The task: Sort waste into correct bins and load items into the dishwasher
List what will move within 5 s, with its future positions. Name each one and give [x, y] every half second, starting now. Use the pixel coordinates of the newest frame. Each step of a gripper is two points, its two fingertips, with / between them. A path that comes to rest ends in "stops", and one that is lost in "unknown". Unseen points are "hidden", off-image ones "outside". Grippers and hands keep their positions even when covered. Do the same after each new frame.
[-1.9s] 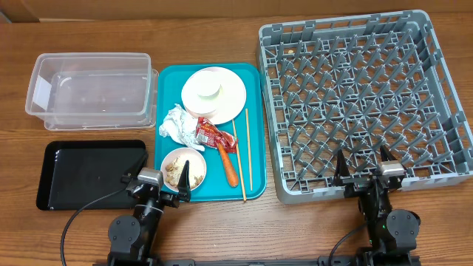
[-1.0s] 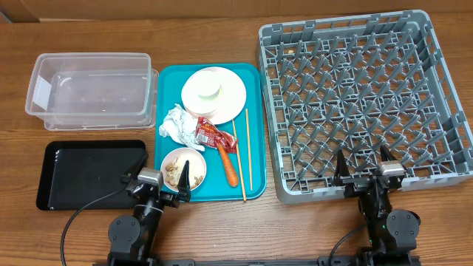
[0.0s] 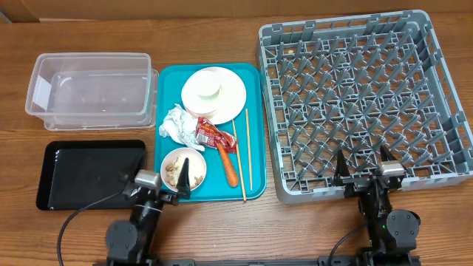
small pink bowl: [183, 169] [183, 169] [183, 169] [183, 169] [183, 169] [183, 169] [183, 169] [183, 169] [183, 169] [181, 169] [178, 154]
rice and peanut scraps: [183, 174] [183, 174] [183, 174] [183, 174] [183, 174] [183, 174] [183, 174] [183, 174] [183, 174] [181, 174] [178, 159]
left gripper: [143, 154]/[187, 158] [130, 157]/[181, 169] [140, 152]/[180, 160] [150, 146]/[178, 151] [167, 153]/[190, 158] [181, 162]/[202, 167] [188, 165]/[206, 170] [192, 167]/[210, 171] [195, 168]/[207, 171] [196, 168]/[204, 169] [195, 153]/[202, 154]

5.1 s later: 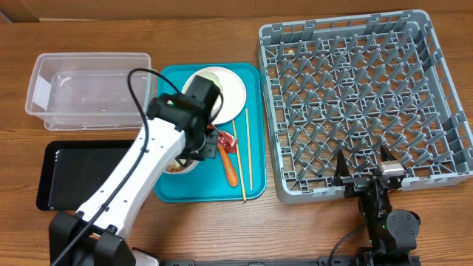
small pink bowl: [177, 150] [111, 141] [94, 148] [78, 155] [65, 160] [70, 157] [82, 153] [81, 151] [81, 151] [84, 150] [90, 149]
rice and peanut scraps: [177, 155] [111, 148] [98, 161] [84, 174] [74, 185] [80, 186] [97, 186] [101, 185] stops
left gripper: [195, 149]/[202, 151] [130, 135]/[137, 135] [107, 143]/[113, 142] [83, 151]/[89, 148] [65, 157]/[70, 153] [71, 156]/[76, 152] [83, 157]/[89, 154] [82, 157]/[88, 153] [82, 156]/[88, 153] [84, 155]/[90, 151] [88, 153]/[94, 150]

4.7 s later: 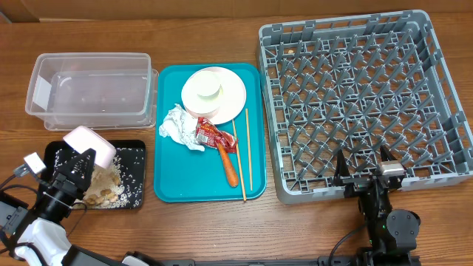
small pink bowl: [89, 148] [90, 150] [106, 151] [140, 151] [157, 158] [172, 167] [183, 173] stops
red snack wrapper: [215, 136] [215, 136] [215, 136] [215, 136] [215, 136] [215, 136] [215, 136] [215, 136] [215, 136] [212, 124] [176, 87]
left gripper: [89, 153]/[95, 149] [88, 153]/[94, 150] [108, 152]/[114, 149] [150, 149]/[157, 147] [168, 154]/[177, 153] [182, 161]/[194, 162] [192, 159]/[207, 162] [187, 134]/[208, 138] [194, 134]/[210, 137] [198, 123]/[204, 124] [169, 89]/[176, 89]

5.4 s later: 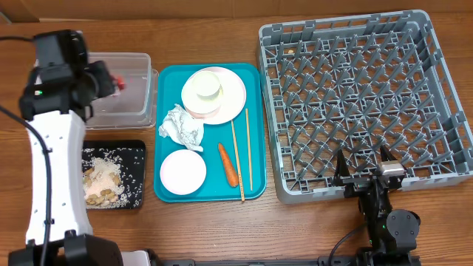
red snack wrapper: [103, 81] [95, 90] [90, 95] [86, 99] [83, 103] stops
twisted white napkin: [183, 127] [183, 127] [183, 127] [183, 127] [183, 127] [183, 127] [183, 127] [183, 127] [176, 120] [159, 102] [142, 85]
left gripper: [102, 84]/[109, 82] [91, 91]/[97, 88] [107, 99]/[116, 95] [129, 107]/[143, 101] [152, 114]/[170, 108] [166, 125]/[186, 117] [170, 134]/[189, 125] [176, 135]/[189, 128] [172, 125]/[178, 121] [154, 104]/[160, 100] [136, 83]/[142, 79]

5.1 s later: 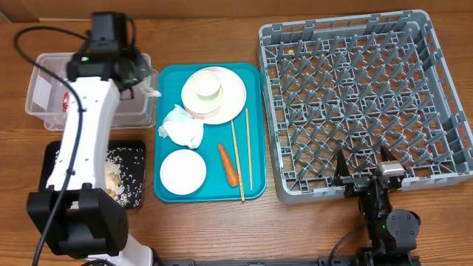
twisted white napkin: [139, 81] [113, 90] [106, 99] stops
left gripper: [132, 78]/[138, 75] [106, 86]/[112, 82] [95, 89]/[110, 78] [105, 96]/[127, 84] [145, 115]/[167, 108] [171, 129]/[194, 128] [176, 134]/[200, 135] [180, 136]/[197, 137] [185, 130]/[192, 130] [176, 94]/[183, 95] [144, 77]/[151, 76]

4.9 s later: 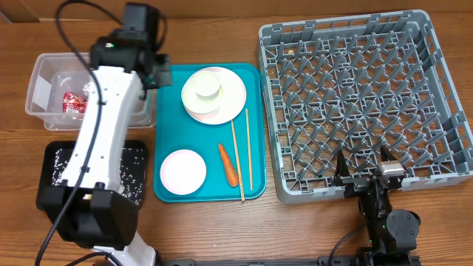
left gripper: [150, 78]/[157, 78] [121, 72]/[127, 71] [116, 76]/[131, 71] [113, 78]/[133, 73] [115, 80]/[139, 74] [138, 82]/[162, 76] [161, 83]/[185, 77] [176, 86]/[196, 81] [185, 91]/[201, 86] [189, 93]/[200, 89] [184, 90]/[191, 87]

